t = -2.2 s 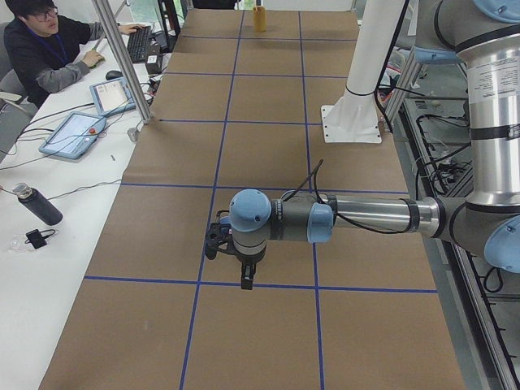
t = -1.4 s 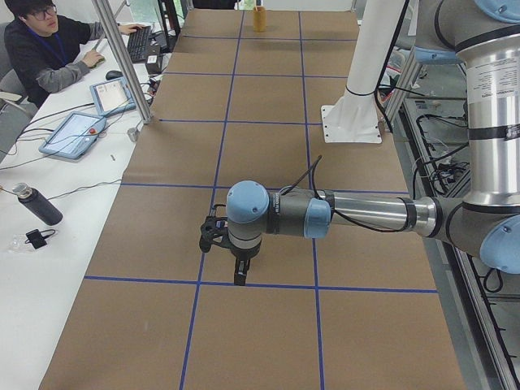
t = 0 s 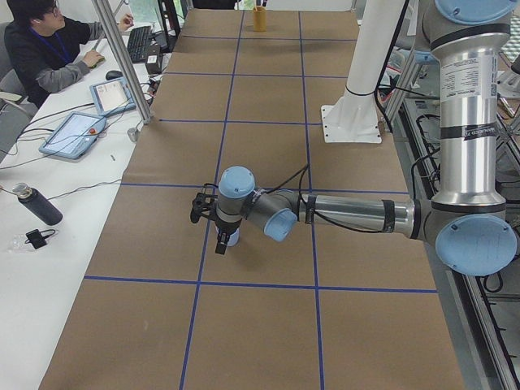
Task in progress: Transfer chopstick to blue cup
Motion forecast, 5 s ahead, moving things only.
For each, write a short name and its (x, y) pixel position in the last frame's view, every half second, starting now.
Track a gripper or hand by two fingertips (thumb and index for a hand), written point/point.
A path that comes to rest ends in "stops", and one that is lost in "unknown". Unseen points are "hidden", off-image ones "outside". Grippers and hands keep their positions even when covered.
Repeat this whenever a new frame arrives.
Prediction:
blue cup: (229, 232) (229, 232) (229, 232) (228, 224) (226, 187) (223, 151) (234, 132) (250, 119) (263, 109) stops
hand on the left: (97, 54)/(104, 58) (97, 54)/(104, 58) (97, 53)/(103, 57) (95, 53)/(102, 57) (95, 53)/(102, 57) (96, 53)/(102, 57) (96, 52)/(103, 56) (97, 51)/(103, 55) (97, 49)/(102, 52) (92, 41)/(98, 45) (87, 32)/(94, 38)
hand on the right: (130, 25)/(132, 18) (127, 27)/(131, 21) (119, 32)/(124, 29) (106, 39)/(109, 43) (106, 41)/(110, 46) (106, 43)/(111, 49) (101, 44)/(106, 49) (93, 44)/(99, 49) (86, 45)/(93, 49) (88, 47)/(94, 52) (89, 50)/(95, 55)
robot's left gripper: (221, 251)/(227, 226) (219, 253)/(225, 231) (217, 250)/(223, 230) (227, 244)/(231, 232) (223, 218)/(223, 217) (215, 164)/(215, 163) (243, 124)/(243, 123) (262, 115)/(262, 114) (264, 116)/(264, 116) (264, 117)/(264, 108) (243, 121)/(248, 107)

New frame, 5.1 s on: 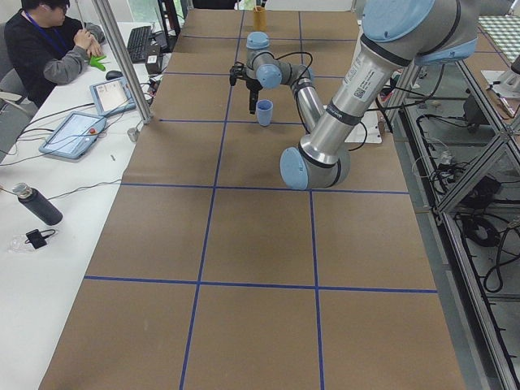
pink chopstick: (258, 10) (258, 10) (258, 10) (258, 10) (258, 10) (258, 10) hidden hidden hidden hidden (229, 49)
robot's left gripper: (231, 134)/(238, 119) (184, 202)/(201, 187) (178, 246)/(198, 228) (180, 250)/(201, 231) (180, 249)/(201, 231) (180, 249)/(200, 230) (180, 250)/(201, 232) (181, 254)/(201, 235) (193, 269)/(206, 243) (203, 276)/(213, 247) (207, 281)/(216, 251)
robot's right gripper: (268, 9)/(269, 2) (270, 3)/outside (261, 0)/outside (255, 6)/(262, 0) (256, 7)/(262, 3) (256, 5)/(258, 4) outside outside outside outside (224, 33)/(225, 33)

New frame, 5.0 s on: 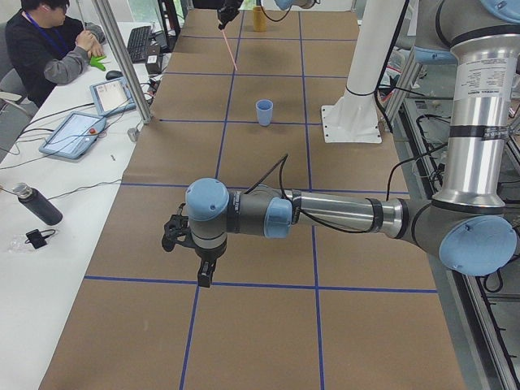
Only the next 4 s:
pink chopstick: (229, 49) (246, 68) (255, 80) (260, 87) (259, 95) (258, 101) stops
hand on the left: (88, 32)/(94, 37) (87, 30)/(94, 35) (88, 30)/(95, 35) (89, 31)/(96, 36) (92, 31)/(99, 35) (88, 28)/(93, 31) (63, 16)/(64, 15) (42, 6)/(39, 2) (100, 42)/(107, 48)
hand on the right: (90, 51)/(96, 56) (90, 51)/(96, 56) (90, 51)/(96, 56) (90, 51)/(96, 56) (91, 52)/(96, 57) (92, 52)/(97, 57) (91, 53)/(96, 57) (91, 53)/(96, 56) (100, 43)/(107, 47)
robot's left gripper: (207, 281)/(216, 251) (209, 283)/(217, 253) (209, 284)/(217, 254) (209, 284)/(217, 254) (210, 285)/(218, 254) (210, 285)/(218, 255) (214, 283)/(220, 253) (228, 280)/(233, 250) (234, 285)/(238, 254)
robot's right gripper: (224, 34)/(225, 34) (240, 55)/(241, 54) (249, 65)/(251, 64) (252, 72)/(253, 71) (252, 81)/(253, 80) (247, 80)/(256, 74) (231, 55)/(240, 46) (227, 22)/(230, 13) (252, 7)/outside

